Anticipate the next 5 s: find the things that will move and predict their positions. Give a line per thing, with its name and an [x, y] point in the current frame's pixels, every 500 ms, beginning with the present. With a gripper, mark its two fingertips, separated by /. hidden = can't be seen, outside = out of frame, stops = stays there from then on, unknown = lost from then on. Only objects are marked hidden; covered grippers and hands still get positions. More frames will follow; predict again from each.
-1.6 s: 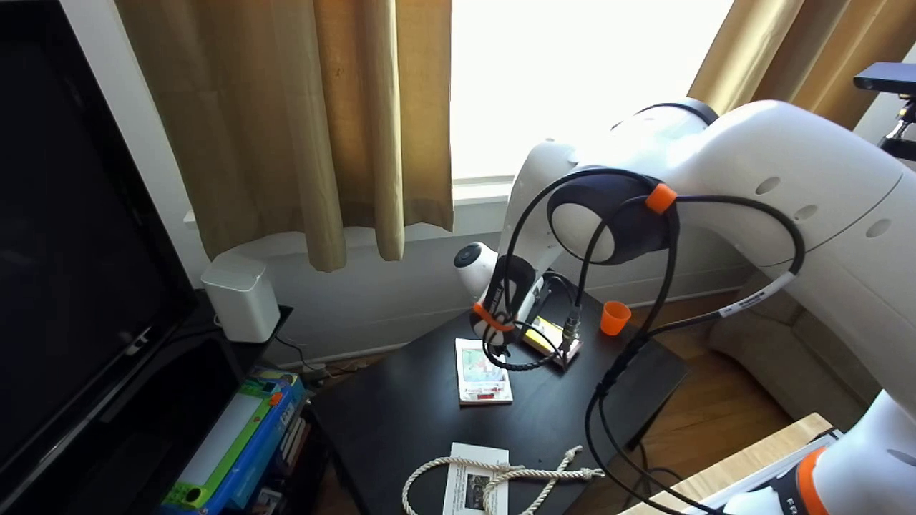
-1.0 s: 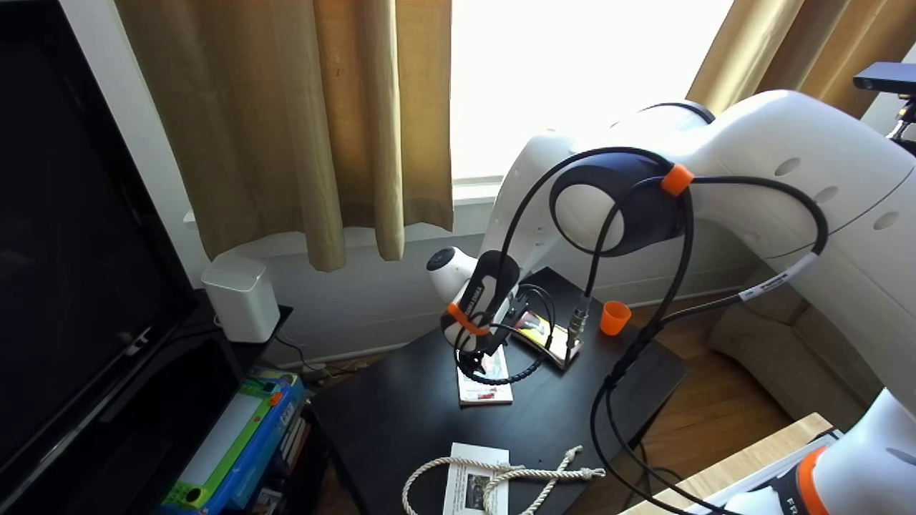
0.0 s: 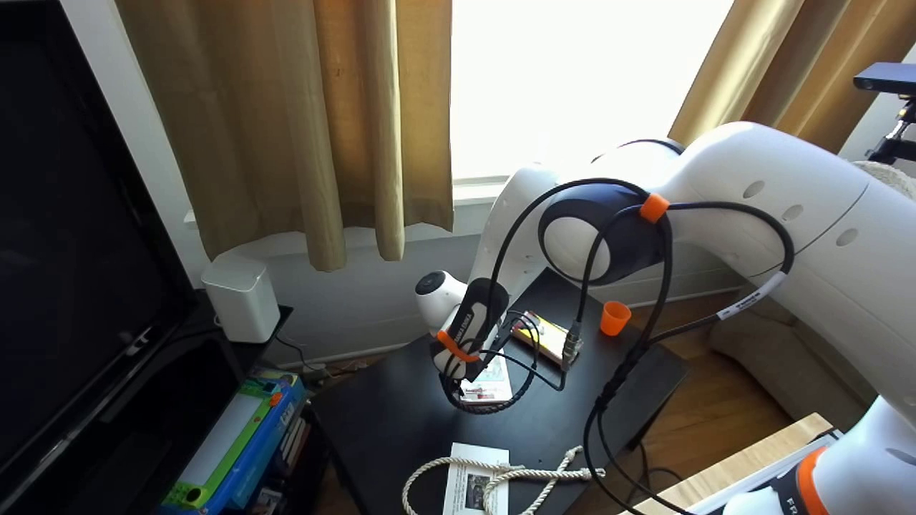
white paperback book with colorful cover: [482, 370] [482, 370] [482, 370] [482, 369] [484, 369] [487, 360] [490, 350] [492, 341] [501, 333] [509, 327] [519, 327]
gripper: [483, 366]/[463, 392] [477, 370]/[456, 396] [474, 378]/[457, 397] [468, 381]/[462, 387] [470, 383]/[468, 384] [479, 368]/[478, 369] [480, 351]/[479, 353] [490, 337]/[490, 339] [495, 328]/[495, 330] [495, 316]/[494, 318] [509, 308]/[509, 310]

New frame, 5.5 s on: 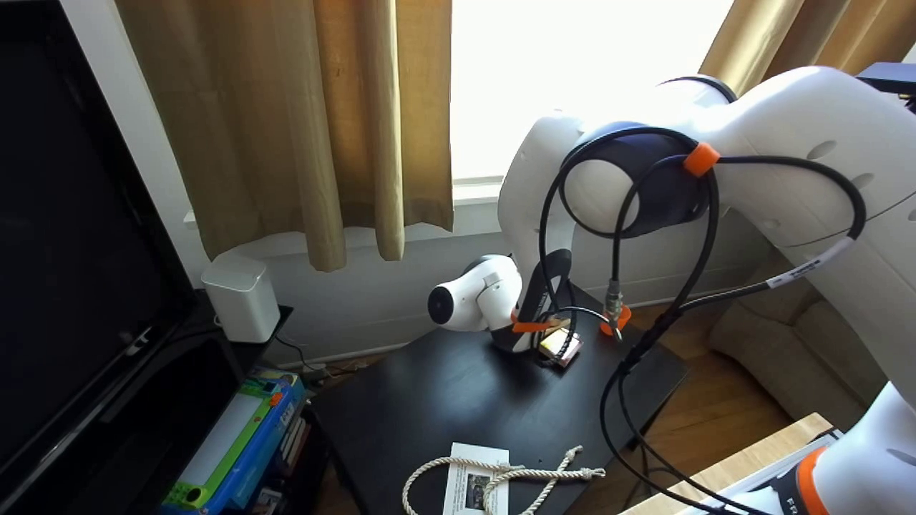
gripper: [521, 314]/[521, 317] [534, 333]/[534, 335] [539, 337]/[539, 339] [534, 340]/[534, 343] [533, 341]/[533, 343] [537, 340]/[537, 342] [543, 344]/[543, 346] [547, 347]/[547, 349] [550, 350]/[550, 353] [550, 342]/[550, 363] [544, 332]/[542, 364]

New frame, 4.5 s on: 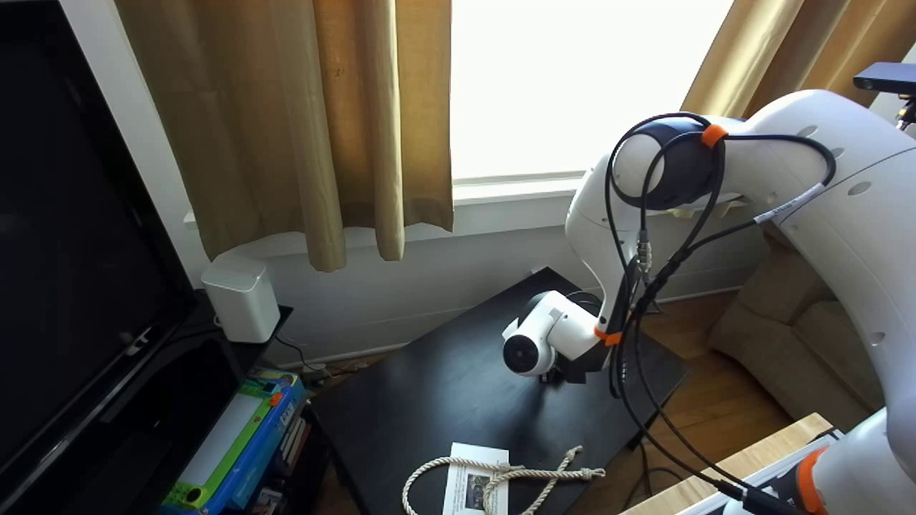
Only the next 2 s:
gripper: [550, 343]/[550, 363] [544, 333]/[543, 365] [550, 310]/[542, 341] [573, 297]/[552, 323] [598, 295]/[567, 313]

